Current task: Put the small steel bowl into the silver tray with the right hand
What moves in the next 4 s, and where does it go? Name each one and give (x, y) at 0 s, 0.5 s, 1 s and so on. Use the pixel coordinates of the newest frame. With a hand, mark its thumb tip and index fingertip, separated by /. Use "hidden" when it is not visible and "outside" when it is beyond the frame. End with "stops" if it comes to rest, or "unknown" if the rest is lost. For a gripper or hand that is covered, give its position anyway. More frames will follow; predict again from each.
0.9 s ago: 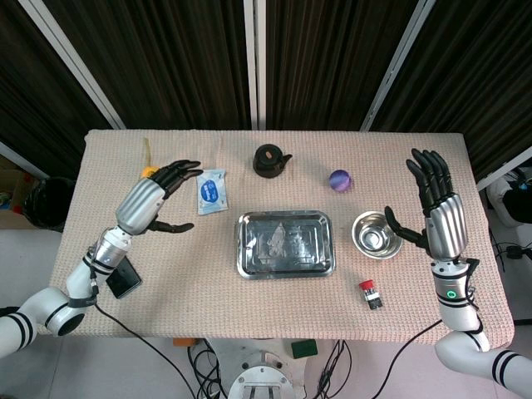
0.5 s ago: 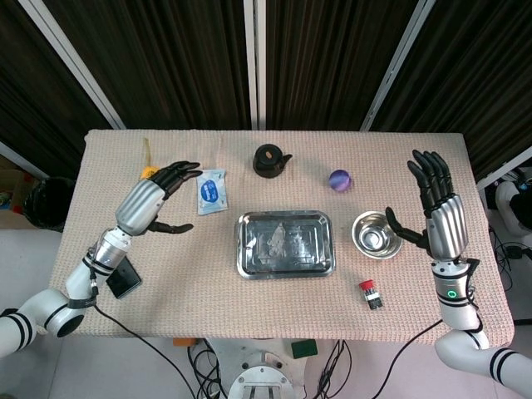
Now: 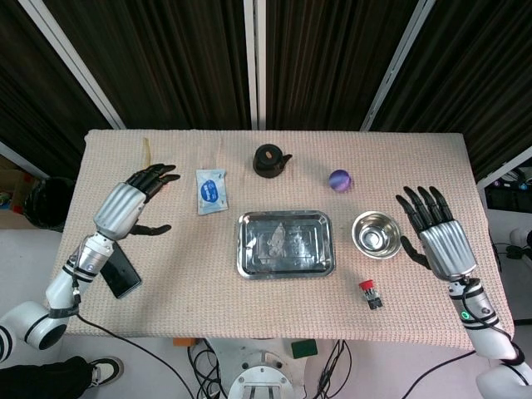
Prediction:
small steel bowl: (377, 235) (377, 235) (377, 235) (377, 232) (359, 224) (298, 235) (294, 235) stops
left robot hand: (170, 227)/(180, 176) (154, 230)/(160, 180) (153, 229)/(159, 180) (152, 228)/(157, 179) (146, 226)/(150, 177) (136, 224)/(138, 174) (133, 225)/(134, 174) (123, 230)/(123, 180) (94, 265)/(85, 215)
right robot hand: (402, 238)/(396, 196) (414, 263)/(403, 228) (392, 251)/(387, 221) (377, 242)/(375, 214) (357, 237)/(352, 207) (299, 247)/(288, 221) (292, 243)/(285, 222) (320, 247)/(310, 219) (413, 266)/(417, 225)

